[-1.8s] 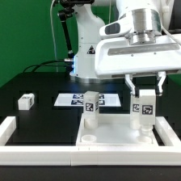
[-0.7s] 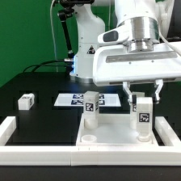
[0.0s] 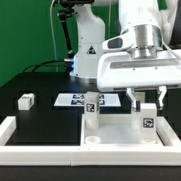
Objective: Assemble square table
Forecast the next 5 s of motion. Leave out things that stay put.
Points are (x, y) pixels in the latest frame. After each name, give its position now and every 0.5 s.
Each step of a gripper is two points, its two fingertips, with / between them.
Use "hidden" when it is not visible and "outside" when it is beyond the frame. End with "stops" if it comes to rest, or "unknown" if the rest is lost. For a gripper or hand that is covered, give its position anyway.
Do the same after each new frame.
white table leg with tags: (148, 122) (152, 122) (153, 122) (153, 122) (153, 122) (153, 122) (152, 122) (150, 122) (149, 122) (154, 123) (157, 123)
white square tabletop with attached legs: (119, 129) (123, 129) (125, 129) (125, 129) (125, 129) (125, 129) (125, 129) (124, 129) (122, 128) (126, 129) (128, 129)
gripper: (141, 109)/(155, 109) (142, 110)/(164, 109) (137, 111)/(169, 109) (138, 105)/(171, 102) (142, 108)/(175, 103) (135, 111)/(168, 107) (132, 115)/(165, 111) (140, 114)/(156, 114) (143, 113)/(156, 115) (148, 113)/(154, 117) (156, 113)/(158, 117)

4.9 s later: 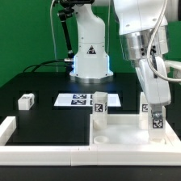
gripper: (156, 113)/(158, 117) (153, 112)/(172, 120) (144, 115)/(175, 118) (140, 117)/(173, 117) (149, 117)/(164, 118) (153, 116)/(161, 120) (153, 115)/(158, 121) (148, 114)/(172, 122) (147, 116)/(179, 119) (153, 118)/(173, 120) (156, 118)/(167, 122)

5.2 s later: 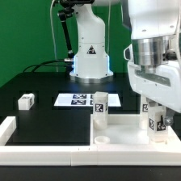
gripper: (158, 119)/(166, 123) (159, 119)/(166, 123) (153, 117)/outside (145, 118)/(179, 118) (142, 121)/(174, 118) (150, 120)/(166, 120) (150, 118)/(163, 121) (152, 117)/(157, 123) (149, 116)/(168, 124) (144, 117)/(173, 123) (148, 119)/(177, 120)

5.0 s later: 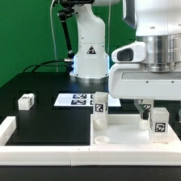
gripper: (148, 119)/(177, 120) (153, 119)/(167, 121) (155, 118)/(164, 122) (159, 117)/(162, 123) (156, 117)/(175, 126) (149, 119)/(179, 124) (146, 122)/(179, 121) (149, 123)/(169, 121) (151, 122)/(166, 123) (153, 118)/(164, 122) (156, 118)/(162, 124)

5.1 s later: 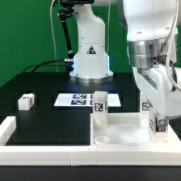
white table leg with tags: (159, 126) (158, 126) (155, 126) stops
gripper: (157, 118)/(162, 124) (160, 120)/(160, 126) (160, 119)/(156, 126) (162, 116)/(157, 129) (166, 94)/(163, 103) (166, 96)/(164, 105) (145, 89)/(147, 96) (109, 79)/(121, 81) (102, 81)/(125, 80) (47, 87)/(73, 86) (30, 89)/(58, 89)

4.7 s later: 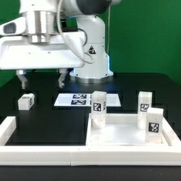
gripper: (29, 89)/(56, 88) (31, 90)/(59, 89) (27, 97)/(51, 95) (12, 95)/(35, 93) (10, 97)/(33, 95) (13, 99)/(34, 97) (14, 99)/(35, 98) (15, 101)/(36, 100) (19, 101)/(31, 101) (21, 101)/(30, 101) (22, 97)/(32, 97)

